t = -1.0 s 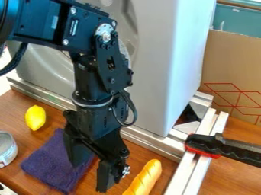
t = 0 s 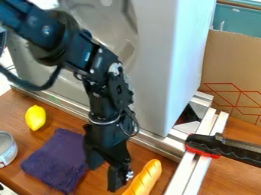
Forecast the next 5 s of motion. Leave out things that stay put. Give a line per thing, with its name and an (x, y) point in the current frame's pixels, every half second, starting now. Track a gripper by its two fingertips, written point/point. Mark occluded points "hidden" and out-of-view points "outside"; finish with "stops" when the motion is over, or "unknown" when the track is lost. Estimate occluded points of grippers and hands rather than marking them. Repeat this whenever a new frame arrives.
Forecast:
toy bread loaf: (142, 183) (142, 183) (142, 183) (139, 181) (128, 171) (116, 160) (78, 130) (60, 98) (66, 74) (74, 64) (79, 59)
black robot gripper: (93, 169)/(113, 191) (112, 170)/(131, 190) (123, 180)/(145, 193) (117, 184)/(139, 193) (104, 177)/(125, 191) (91, 171)/(112, 188) (51, 145)/(75, 160) (37, 115)/(60, 124) (49, 91)/(69, 93) (62, 82)/(81, 80) (70, 76)/(89, 71)

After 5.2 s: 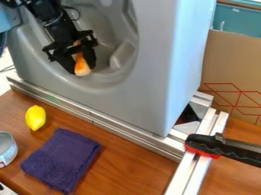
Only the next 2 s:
black robot gripper: (73, 73)/(92, 68) (72, 73)/(91, 66) (67, 73)/(89, 67) (59, 77)/(84, 73) (50, 85)/(78, 82)

